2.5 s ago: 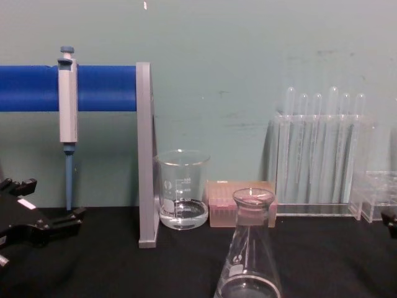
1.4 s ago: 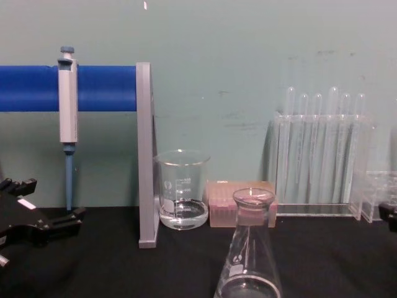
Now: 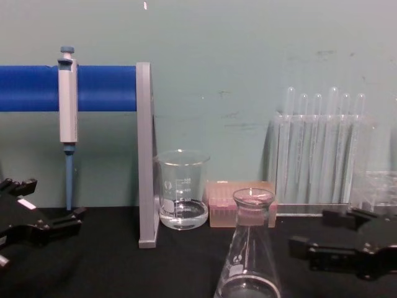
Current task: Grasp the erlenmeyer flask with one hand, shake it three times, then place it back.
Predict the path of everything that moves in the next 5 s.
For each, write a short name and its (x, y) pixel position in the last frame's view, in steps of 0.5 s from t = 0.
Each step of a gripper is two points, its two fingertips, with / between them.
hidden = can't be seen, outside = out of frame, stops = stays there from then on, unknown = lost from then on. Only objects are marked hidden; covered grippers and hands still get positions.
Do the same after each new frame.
glass erlenmeyer flask: (249, 261) (249, 261) (249, 261) (249, 261) (249, 261) (249, 261) (248, 261) (259, 247) (272, 203) (283, 163) (285, 154)
robot's right gripper: (293, 243)/(325, 215) (254, 238)/(286, 209) (233, 236)/(266, 208) (217, 231)/(251, 203) (214, 229)/(249, 202) (216, 227)/(246, 204) (224, 221)/(239, 208) (236, 211)/(252, 200) (255, 158)/(272, 150) (265, 111)/(283, 105) (267, 101)/(285, 95)

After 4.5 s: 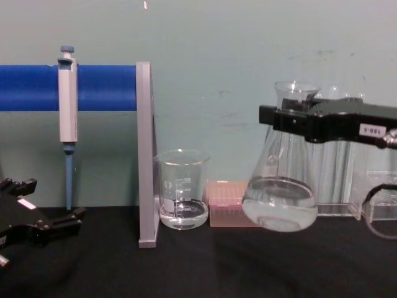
glass erlenmeyer flask: (283, 163) (285, 154) (276, 161) (236, 186) (206, 208) (203, 217) (219, 195) (254, 171) (298, 162) (330, 160) (334, 160)
robot's right gripper: (265, 111)/(283, 105) (267, 101)/(285, 95) (262, 105)/(280, 98) (215, 125)/(231, 115) (177, 145)/(192, 130) (173, 155)/(186, 138) (187, 137)/(201, 125) (232, 114)/(250, 106) (282, 111)/(302, 105) (319, 112)/(341, 107) (329, 112)/(351, 108)

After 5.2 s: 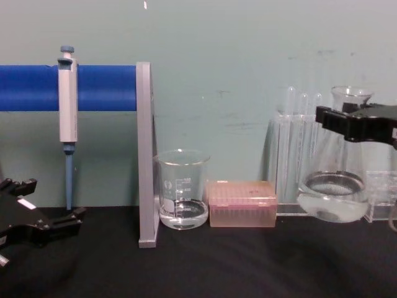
glass erlenmeyer flask: (336, 161) (296, 166) (247, 185) (220, 205) (212, 218) (216, 213) (246, 184) (279, 166) (315, 162) (326, 163) (322, 163)
robot's right gripper: (323, 112)/(345, 107) (279, 114)/(299, 108) (226, 129)/(244, 119) (192, 145)/(208, 132) (182, 158)/(196, 141) (183, 156)/(197, 140) (214, 128)/(231, 118) (266, 111)/(286, 105) (303, 113)/(324, 109) (316, 113)/(338, 110) (310, 114)/(332, 110)

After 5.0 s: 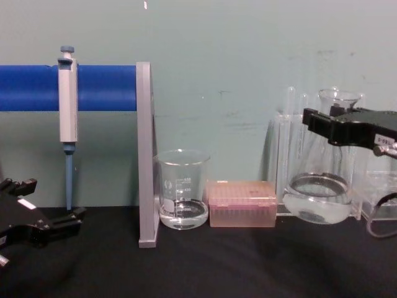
glass erlenmeyer flask: (322, 163) (294, 172) (271, 182) (257, 196) (248, 213) (240, 229) (234, 242) (233, 246) stops
robot's right gripper: (310, 114)/(332, 110) (284, 119)/(305, 115) (252, 131)/(272, 125) (238, 143)/(257, 136) (227, 166)/(245, 158) (217, 186)/(235, 177) (211, 196)/(228, 186) (210, 202)/(227, 192) (209, 203)/(226, 193) (204, 206)/(231, 190) (199, 210)/(237, 188)

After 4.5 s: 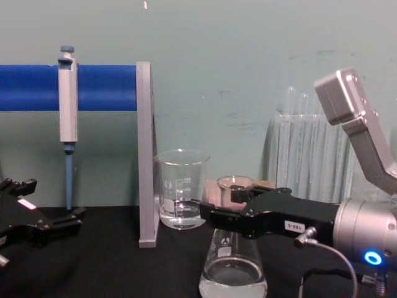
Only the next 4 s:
robot's right gripper: (204, 206)/(231, 190) (199, 210)/(237, 188) (211, 211)/(247, 189) (245, 210)/(278, 185) (274, 159)/(309, 141) (300, 129)/(346, 120) (307, 188)/(354, 177) (304, 217)/(348, 203) (304, 219)/(349, 205)

